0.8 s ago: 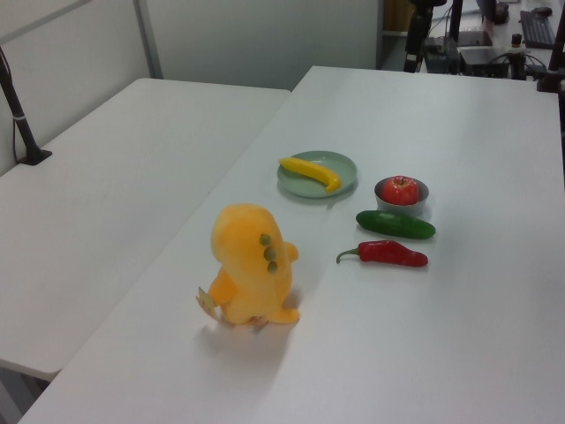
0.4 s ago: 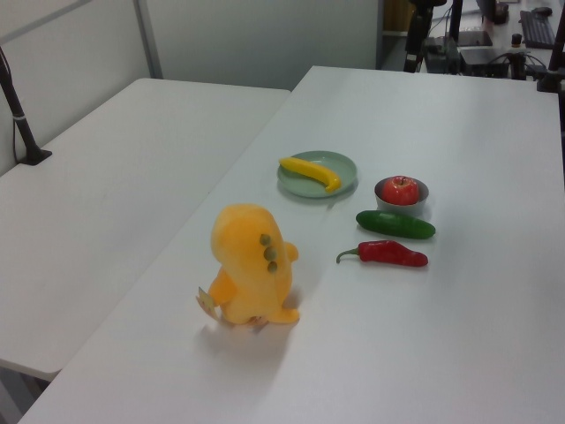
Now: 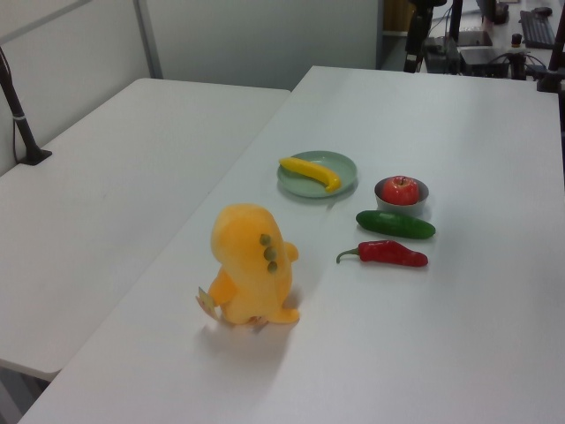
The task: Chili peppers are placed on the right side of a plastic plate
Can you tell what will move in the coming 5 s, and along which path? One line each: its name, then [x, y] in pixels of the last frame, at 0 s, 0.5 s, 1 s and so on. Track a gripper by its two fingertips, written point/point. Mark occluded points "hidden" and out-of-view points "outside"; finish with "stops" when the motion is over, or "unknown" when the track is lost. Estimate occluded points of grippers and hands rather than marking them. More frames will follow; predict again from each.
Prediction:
gripper: [415, 57]/[408, 72] [415, 63]/[409, 79] [416, 96]/[415, 114] [428, 138]/[433, 159] [424, 176]/[432, 198] [413, 206]/[420, 229] [404, 231]/[407, 256] [398, 240]/[401, 266] [397, 242]/[400, 267] [398, 240]/[400, 266] [399, 254]/[399, 262]

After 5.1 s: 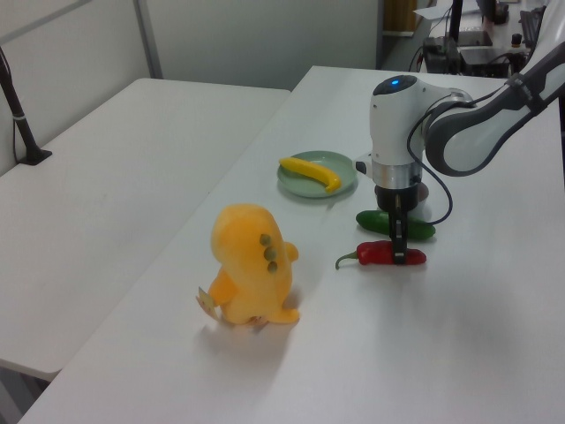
red chili pepper: [386, 254] [379, 227] [365, 159] [363, 123] [357, 110] [340, 118] [332, 135] [332, 143] stops
gripper: [399, 254]/[399, 262] [393, 231]/[393, 240] [379, 163]/[377, 170] [376, 127]/[374, 133] [371, 115]/[367, 120] [352, 124]/[348, 129] [345, 140]/[341, 146] [346, 141]/[339, 150] [347, 122]/[333, 138] [363, 76]/[349, 91] [400, 44]/[386, 57]

